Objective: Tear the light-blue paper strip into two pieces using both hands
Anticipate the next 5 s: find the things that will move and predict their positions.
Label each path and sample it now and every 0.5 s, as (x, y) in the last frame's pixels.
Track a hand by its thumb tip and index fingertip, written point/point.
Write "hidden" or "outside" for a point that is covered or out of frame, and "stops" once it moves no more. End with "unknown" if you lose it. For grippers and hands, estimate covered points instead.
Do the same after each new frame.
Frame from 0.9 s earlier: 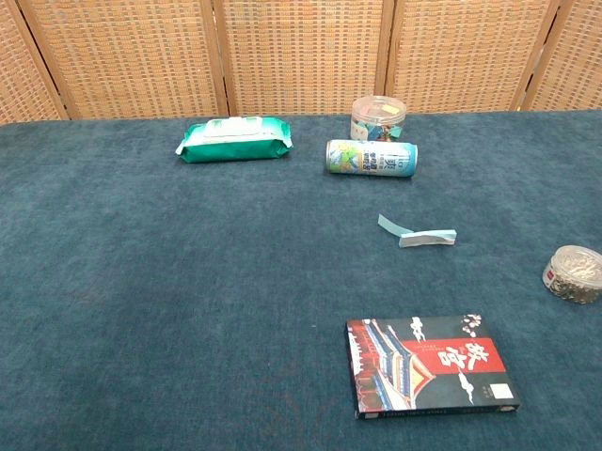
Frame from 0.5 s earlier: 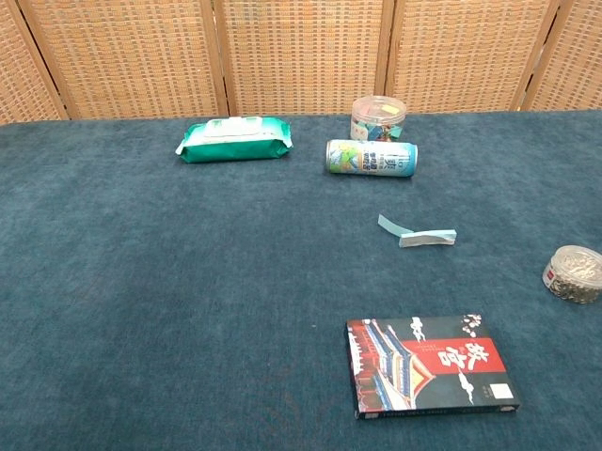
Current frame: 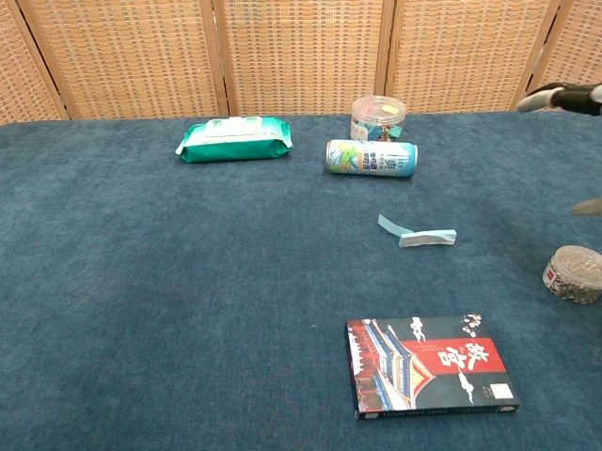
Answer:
light-blue sticky note pad: (428, 239) (428, 239) (428, 239) (428, 239) (428, 239) (426, 239) (398, 196) (366, 171) (349, 162) (353, 161) (357, 158)
light-blue paper strip: (395, 227) (395, 227) (395, 227) (395, 227) (395, 227) (390, 234) (359, 192) (324, 168) (306, 159) (309, 158) (312, 154)
left robot hand: outside outside outside outside outside outside (46, 168)/(95, 46) (169, 180)/(215, 69) (287, 189)/(328, 91) (298, 181)/(328, 112) (292, 164)/(309, 125)
right robot hand: (574, 210)/(518, 108) (502, 229)/(476, 182) (468, 238)/(454, 212) (455, 242)/(445, 223) (442, 241)/(435, 229) (435, 236)/(433, 230) (409, 193)/(405, 187) (377, 167)/(374, 161) (360, 158)/(358, 153) (365, 156)/(363, 150) (368, 153)/(365, 147)

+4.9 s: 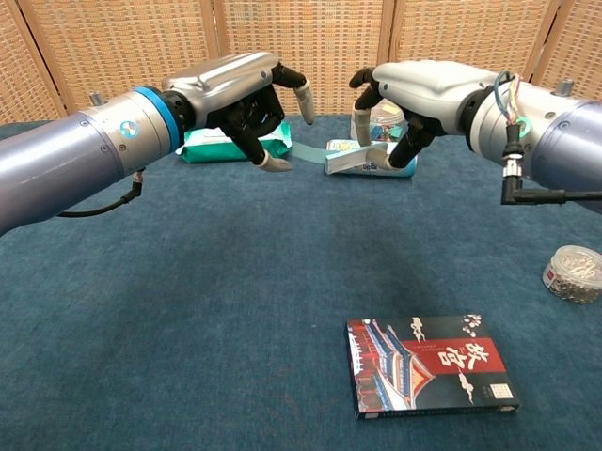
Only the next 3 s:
light-blue sticky note pad: (357, 158) (358, 159) (360, 156) (365, 153) (377, 201) (385, 240) (381, 241)
light-blue paper strip: (311, 154) (315, 156) (325, 152) (329, 151) (229, 174) (153, 197) (172, 216)
left robot hand: (291, 167)/(310, 122) (299, 149)/(304, 137) (313, 152)/(317, 143) (316, 150)/(319, 143) (202, 155)/(220, 119) (91, 129)/(121, 80) (14, 12)/(42, 0)
right robot hand: (368, 153)/(365, 147) (369, 154)/(366, 148) (371, 152)/(368, 146) (375, 148)/(373, 142) (397, 166)/(380, 123) (436, 172)/(408, 91) (522, 140)/(494, 27)

